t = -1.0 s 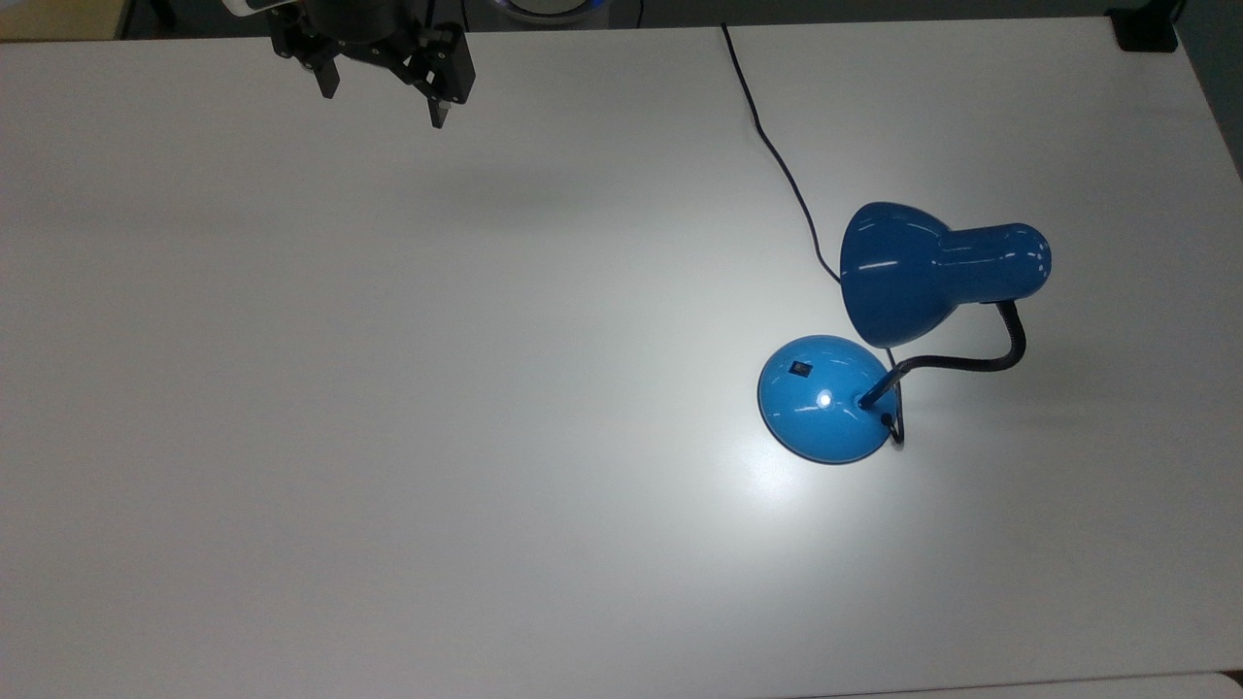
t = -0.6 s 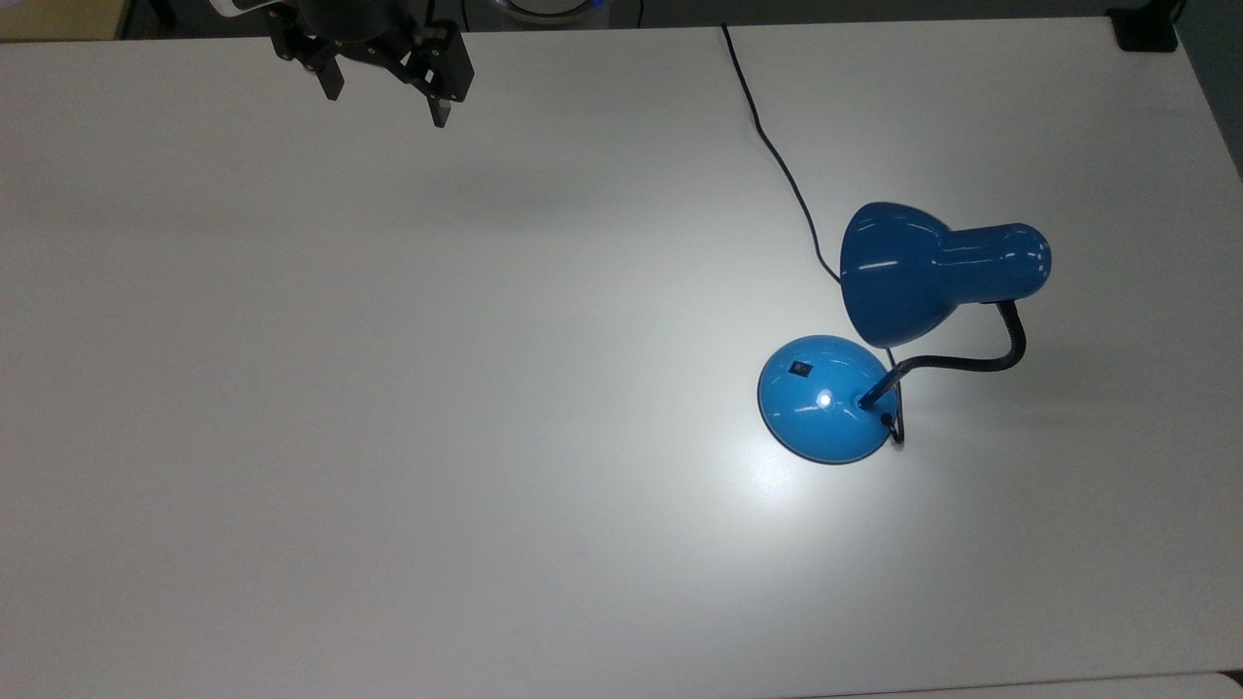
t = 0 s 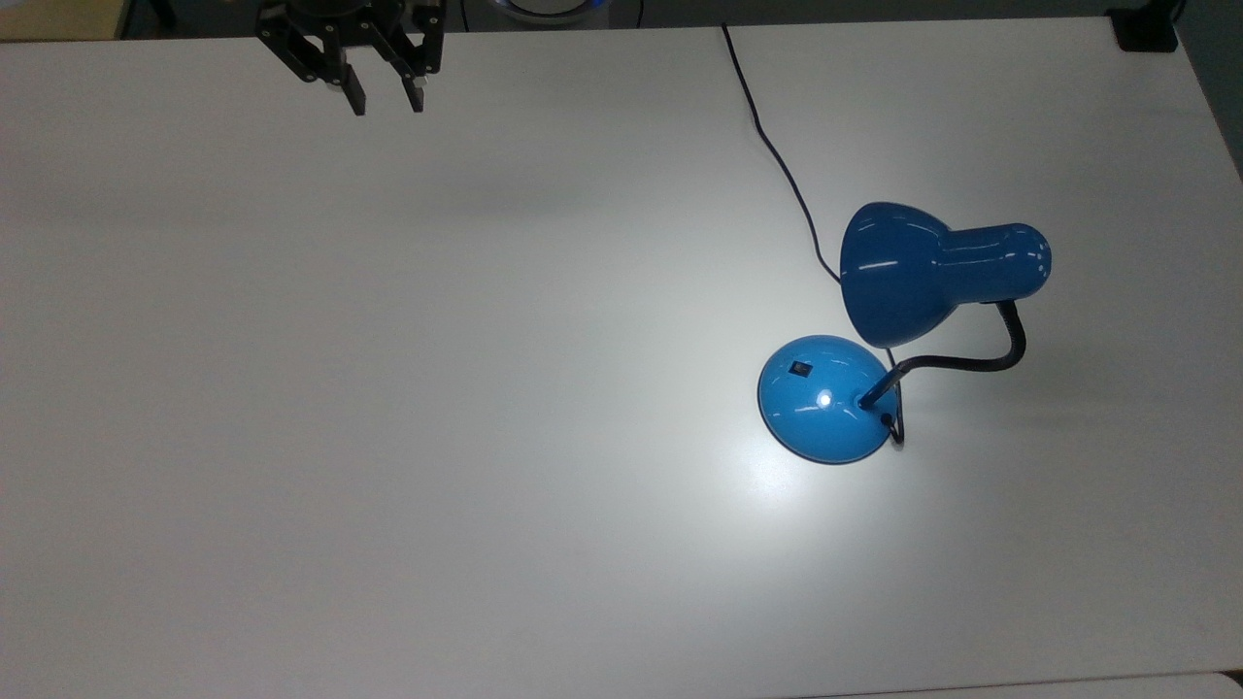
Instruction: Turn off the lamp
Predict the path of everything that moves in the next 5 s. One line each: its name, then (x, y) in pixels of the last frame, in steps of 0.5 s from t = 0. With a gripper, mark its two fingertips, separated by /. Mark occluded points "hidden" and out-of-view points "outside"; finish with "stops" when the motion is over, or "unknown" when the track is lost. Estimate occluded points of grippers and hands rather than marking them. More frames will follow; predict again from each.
gripper: (361, 105)/(418, 103) (573, 174)/(573, 173) (694, 229)/(695, 228) (744, 289)/(745, 288) (767, 349)/(768, 348) (775, 364)/(776, 363) (791, 360)/(792, 359) (790, 363)/(790, 363) (754, 346)/(754, 346) (512, 193)/(513, 192) (398, 96)/(445, 91)

